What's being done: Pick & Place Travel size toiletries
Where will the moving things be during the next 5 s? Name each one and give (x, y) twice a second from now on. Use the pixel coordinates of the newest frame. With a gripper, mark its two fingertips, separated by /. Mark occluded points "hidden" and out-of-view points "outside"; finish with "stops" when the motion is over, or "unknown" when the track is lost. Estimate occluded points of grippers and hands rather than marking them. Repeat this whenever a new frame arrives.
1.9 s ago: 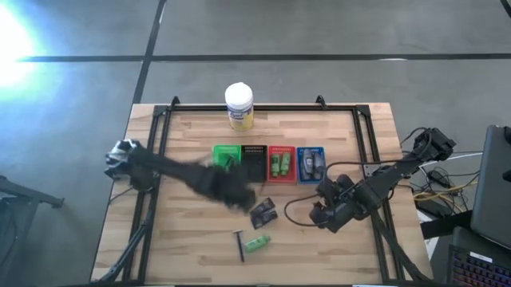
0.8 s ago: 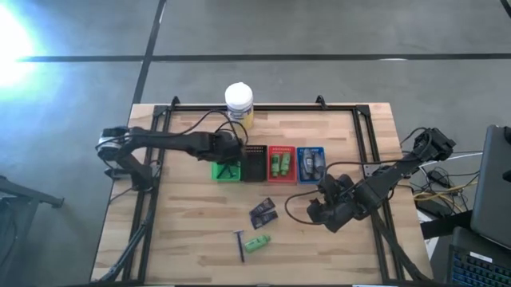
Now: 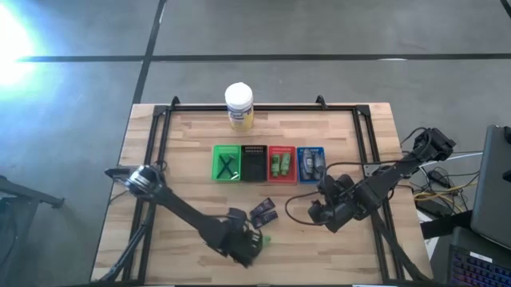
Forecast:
robot's left gripper: (240, 232)/(249, 236) (236, 242)/(245, 245) (238, 243)/(241, 245) (238, 231)/(238, 231) (228, 166)/(228, 166) (223, 150)/(226, 151) (228, 159)/(235, 162) (219, 176)/(222, 184) (211, 178)/(212, 187) (203, 179)/(204, 188) (201, 177)/(201, 187)
robot's right gripper: (312, 202)/(323, 191) (313, 204)/(325, 192) (313, 205)/(325, 191) (315, 204)/(325, 192) (314, 204)/(325, 192) (291, 223)/(300, 208) (279, 233)/(289, 221) (263, 246)/(281, 245) (251, 252)/(271, 252) (251, 247)/(267, 248) (255, 245)/(261, 245)

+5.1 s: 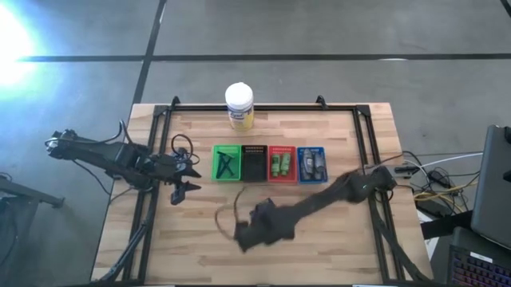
robot's left gripper: (201, 177)/(201, 186) (210, 172)/(211, 181) (217, 171)/(219, 179) (221, 173)/(222, 182) (232, 192)/(233, 200) (250, 198)/(251, 213) (255, 202)/(258, 215) (257, 205)/(260, 213) (257, 179)/(261, 182) (253, 160)/(259, 162) (261, 189)/(261, 201)
robot's right gripper: (257, 235)/(263, 235) (273, 165)/(279, 163) (275, 164)/(283, 162) (270, 164)/(285, 159) (290, 201)/(309, 199) (323, 207)/(342, 203) (336, 198)/(354, 192) (335, 197)/(352, 191) (336, 196)/(350, 191) (334, 195)/(348, 192) (332, 199)/(346, 192)

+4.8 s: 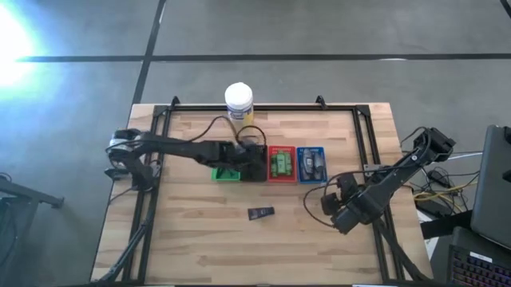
dark navy tube: (260, 213) (260, 213) (260, 213) hidden hidden (252, 164) stops
robot's left gripper: (253, 162)/(263, 166) (266, 201)/(266, 214) (269, 205)/(268, 220) (273, 208)/(273, 221) (270, 185)/(274, 188) (260, 150)/(265, 151) (259, 152)/(266, 157) (220, 156)/(219, 166) (196, 166)/(191, 175) (198, 168)/(196, 177) (202, 162)/(202, 170)
robot's right gripper: (333, 196)/(347, 192) (331, 199)/(346, 192) (330, 200)/(346, 193) (331, 200)/(345, 193) (332, 199)/(345, 193) (330, 198)/(345, 192) (327, 200)/(343, 191) (324, 171)/(330, 163) (316, 183)/(310, 172) (323, 179)/(319, 168) (320, 182)/(316, 170)

